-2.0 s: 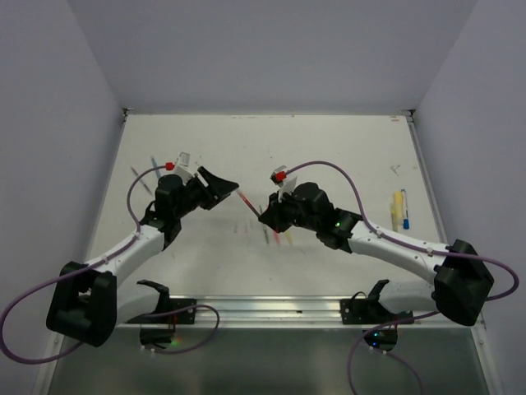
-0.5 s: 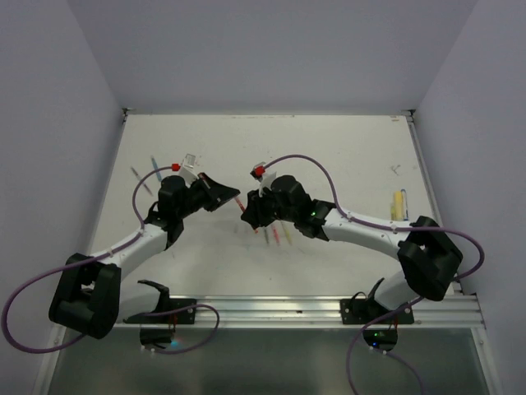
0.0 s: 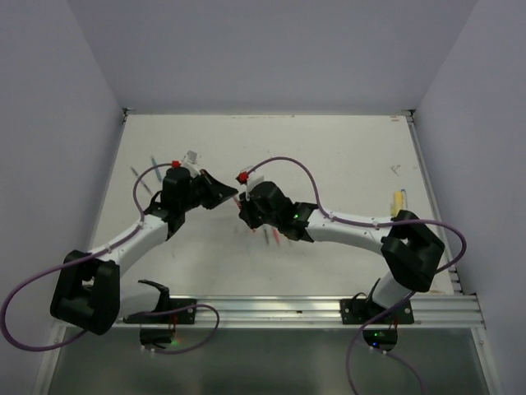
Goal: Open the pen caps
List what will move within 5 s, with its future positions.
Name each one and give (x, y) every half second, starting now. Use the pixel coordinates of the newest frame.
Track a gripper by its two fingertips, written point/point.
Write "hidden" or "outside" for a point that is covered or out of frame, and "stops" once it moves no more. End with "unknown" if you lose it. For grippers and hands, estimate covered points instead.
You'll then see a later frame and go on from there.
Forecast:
dark red pen: (244, 215) hidden (295, 211) (296, 221) stops
clear pen cap: (234, 196) (226, 192) (223, 214) (223, 227) (226, 231) stops
robot's left gripper: (235, 191)/(235, 190) (226, 188)/(227, 187) (223, 206)/(223, 206) (224, 222)/(224, 222) (224, 229)/(226, 227) (221, 227)/(228, 222) (215, 221)/(226, 214) (214, 214)/(226, 207) (223, 220)/(235, 213) stops
robot's right gripper: (241, 215)/(242, 215) (261, 227)/(261, 227) (292, 209)/(293, 208) (293, 218)/(294, 218) (292, 221)/(293, 221) (290, 223)/(295, 221) (294, 214)/(305, 211) (359, 190)/(379, 198) (377, 205)/(400, 217) (382, 213)/(403, 227) (377, 218)/(397, 233)

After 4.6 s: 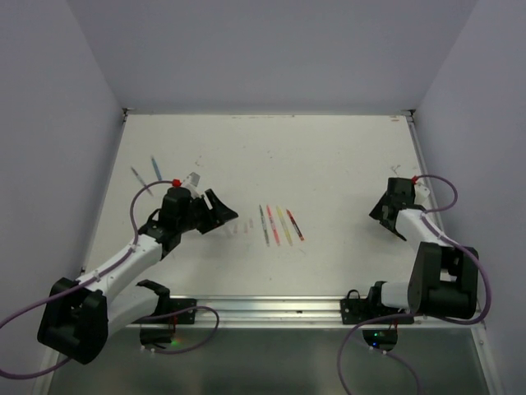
thin yellow pen: hidden hidden (389, 216) (380, 212) (372, 207) (356, 204) (309, 207) (270, 222) (256, 226) (252, 223) (249, 221)
translucent yellowish pen cap: hidden hidden hidden hidden hidden hidden (306, 195) (262, 209) (248, 214) (246, 211) (243, 209)
robot's left gripper: (224, 221)/(236, 214) (224, 220)/(236, 214) (224, 219)/(236, 212) (226, 218)/(238, 211) (227, 219)/(239, 212) (231, 220)/(242, 214) (237, 205)/(247, 200) (243, 208)/(252, 202) (245, 209)/(252, 205) (249, 207)/(249, 207) (247, 205)/(248, 205)
robot's right gripper: (380, 218)/(400, 232) (376, 218)/(395, 231) (377, 215)/(392, 226) (367, 209)/(380, 215) (373, 210)/(375, 211) (354, 208)/(355, 208) (301, 202)/(302, 202) (265, 227)/(265, 226) (254, 225)/(255, 225) (251, 224)/(252, 224) (246, 224)/(248, 223)

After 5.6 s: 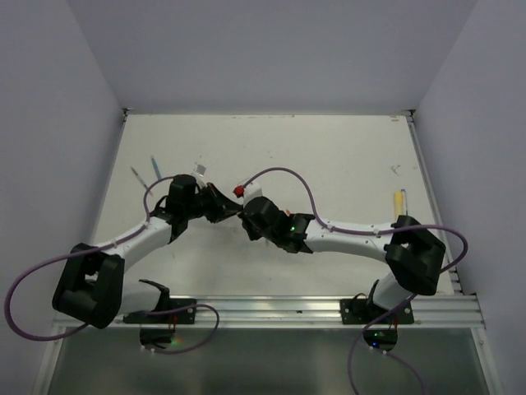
thin yellow pen: hidden hidden (256, 237) (291, 213) (308, 218) (307, 224) stops
translucent yellowish pen cap: hidden hidden (222, 190) (215, 221) (219, 239) (221, 238) (225, 236) stops
robot's left gripper: (240, 207)/(241, 207) (237, 204)/(237, 203) (223, 182)/(223, 181) (215, 219)/(215, 219) (219, 236)/(220, 235) (219, 235)/(222, 234) (217, 233)/(223, 230) (214, 217)/(221, 213) (220, 213)/(228, 208) (227, 212)/(236, 207) (229, 211)/(238, 207)
robot's right gripper: (245, 224)/(247, 223) (244, 220)/(246, 219) (251, 240)/(253, 239) (290, 212)/(292, 211) (307, 220)/(309, 220) (305, 226)/(307, 226) (301, 227)/(305, 225) (314, 203)/(321, 202) (380, 192)/(389, 196) (391, 196)/(403, 202) (391, 198)/(403, 204)

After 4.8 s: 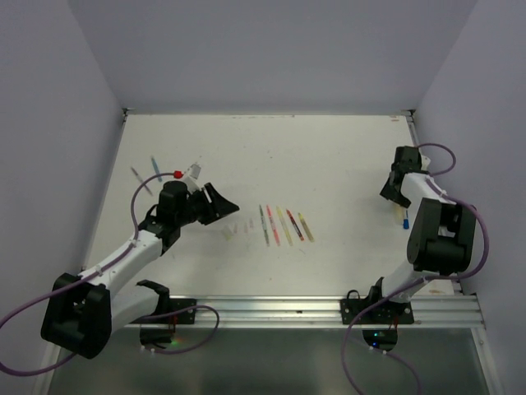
thick yellow highlighter: (399, 207) (399, 207) (399, 207) (395, 203) (374, 198) (311, 194) (268, 206) (256, 215) stops
yellow highlighter cap: hidden hidden hidden hidden hidden (283, 184) (261, 197) (248, 206) stops
robot's left gripper: (229, 211)/(238, 207) (230, 211)/(238, 207) (230, 211)/(238, 207) (230, 212)/(238, 207) (229, 212)/(238, 208) (231, 209)/(240, 204) (240, 198)/(248, 189) (242, 204)/(252, 195) (244, 208)/(253, 200) (246, 206)/(253, 200) (250, 203)/(253, 200)
robot's right gripper: (390, 198)/(401, 204) (391, 202)/(403, 208) (392, 202)/(403, 208) (388, 202)/(396, 206) (375, 198)/(379, 199) (316, 184)/(319, 184) (261, 215)/(263, 213) (254, 217)/(257, 215) stops

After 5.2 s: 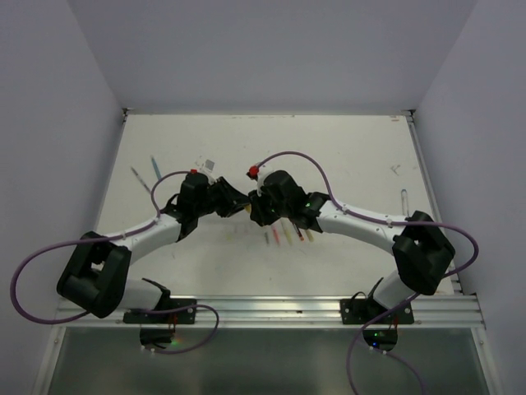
translucent yellowish pen cap: (229, 236) (229, 236) (225, 237) (220, 239) (219, 239) (218, 240) (218, 241) (220, 240) (222, 238) stops
thick yellow highlighter: (254, 214) (253, 213) (252, 213) hidden hidden hidden (319, 211) (318, 216) (317, 219) stops
yellow highlighter cap: (247, 206) (247, 205) (240, 194) (229, 173) (222, 198) (214, 224) (208, 246) (213, 239) (215, 236) (216, 234) (218, 233)
robot's left gripper: (250, 203)/(253, 200) (250, 202)/(253, 199) (249, 202)/(251, 198) (231, 171)/(232, 166) (215, 198)/(218, 195) (205, 233)/(208, 230) (208, 243)/(212, 240) (213, 236)/(216, 233) (215, 232)/(218, 229) (215, 231)/(219, 228) (214, 231)/(222, 224)
robot's right gripper: (251, 216)/(256, 213) (251, 215)/(254, 214) (252, 215)/(255, 213) (275, 232)/(278, 229) (304, 204)/(308, 203) (311, 204)/(315, 203) (316, 209)/(319, 208) (317, 215)/(321, 214) (314, 217)/(318, 216) stops

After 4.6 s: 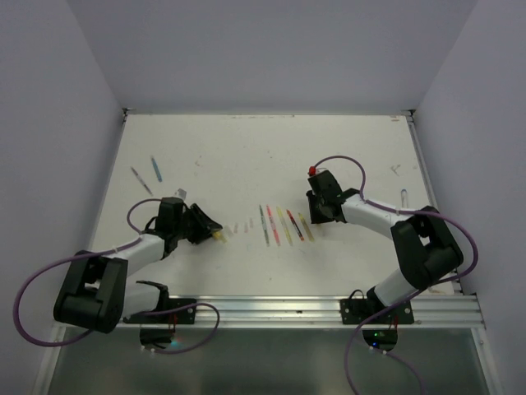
white marker with blue cap: (405, 209) (405, 209) hidden (405, 209) (403, 208) (401, 206) (342, 189) (279, 180) (264, 184) (261, 186) (258, 190)
robot's left gripper: (214, 232)/(220, 226) (214, 231)/(222, 224) (206, 231)/(218, 221) (210, 225)/(222, 215) (215, 221)/(228, 212) (217, 220)/(229, 211) (227, 213)/(236, 207) (263, 220)/(272, 220) (264, 210)/(272, 209) (266, 209)/(271, 208) (266, 212)/(267, 212)
robot's right gripper: (313, 219)/(318, 218) (311, 219)/(318, 218) (324, 189)/(338, 190) (394, 192)/(406, 199) (401, 202)/(413, 211) (399, 205)/(401, 207) (348, 187)/(351, 188) (272, 179)/(274, 180) (261, 185)/(263, 186) (259, 186)/(261, 186) (256, 189)/(258, 190)

